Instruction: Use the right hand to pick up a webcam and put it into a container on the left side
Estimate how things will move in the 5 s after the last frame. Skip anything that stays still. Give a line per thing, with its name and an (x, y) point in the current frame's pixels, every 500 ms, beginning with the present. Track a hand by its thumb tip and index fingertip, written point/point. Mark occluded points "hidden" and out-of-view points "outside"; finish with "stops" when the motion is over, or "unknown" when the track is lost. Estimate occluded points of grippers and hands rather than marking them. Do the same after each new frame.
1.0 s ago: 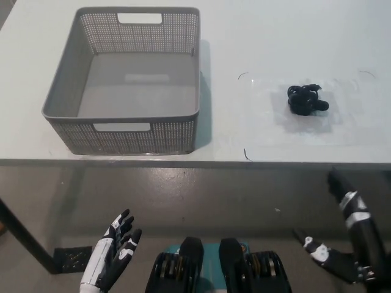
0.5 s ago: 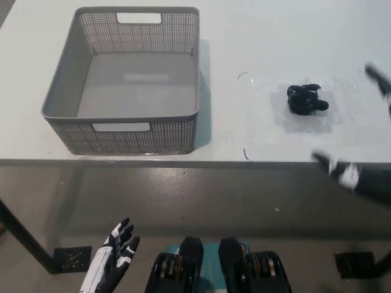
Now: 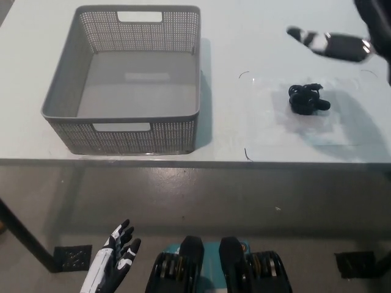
black webcam with bundled cable: (309, 100) (309, 100) (309, 100) (309, 100) (309, 100) (309, 100) (309, 100) (309, 99) (309, 91) (310, 62) (309, 9)
left robot hand: (139, 240)/(128, 221) (137, 246)/(128, 226) (138, 247)/(128, 226) (138, 248)/(128, 226) (138, 248)/(128, 226) (140, 248)/(128, 225) (141, 246)/(128, 222) (141, 244)/(128, 220) (141, 240)/(129, 217) stops
right robot hand: (288, 30)/(336, 0) (255, 35)/(278, 0) (266, 64)/(284, 26) (285, 84)/(302, 47) (292, 91)/(312, 57) (288, 93)/(307, 58) (285, 100)/(304, 68) (290, 110)/(306, 82) (297, 101)/(306, 80) (298, 72)/(305, 52) (285, 13)/(296, 0)

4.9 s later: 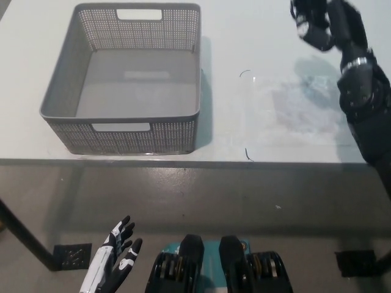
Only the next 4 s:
black webcam with bundled cable: (309, 9) hidden hidden (127, 56) (127, 70) (128, 102) stops
left robot hand: (140, 240)/(128, 217) (142, 241)/(130, 218) (147, 242)/(136, 219) (151, 235)/(141, 212) (158, 232)/(147, 206) (161, 233)/(150, 205) (162, 234)/(151, 206) (161, 236)/(151, 210) (161, 237)/(151, 212)
right robot hand: (296, 15)/(307, 0) (244, 4)/(253, 0) (129, 0)/(136, 0) (125, 48)/(127, 28) (123, 77)/(125, 46) (120, 91)/(128, 43) (128, 69)/(147, 15) (192, 84)/(218, 24) (230, 93)/(260, 30)

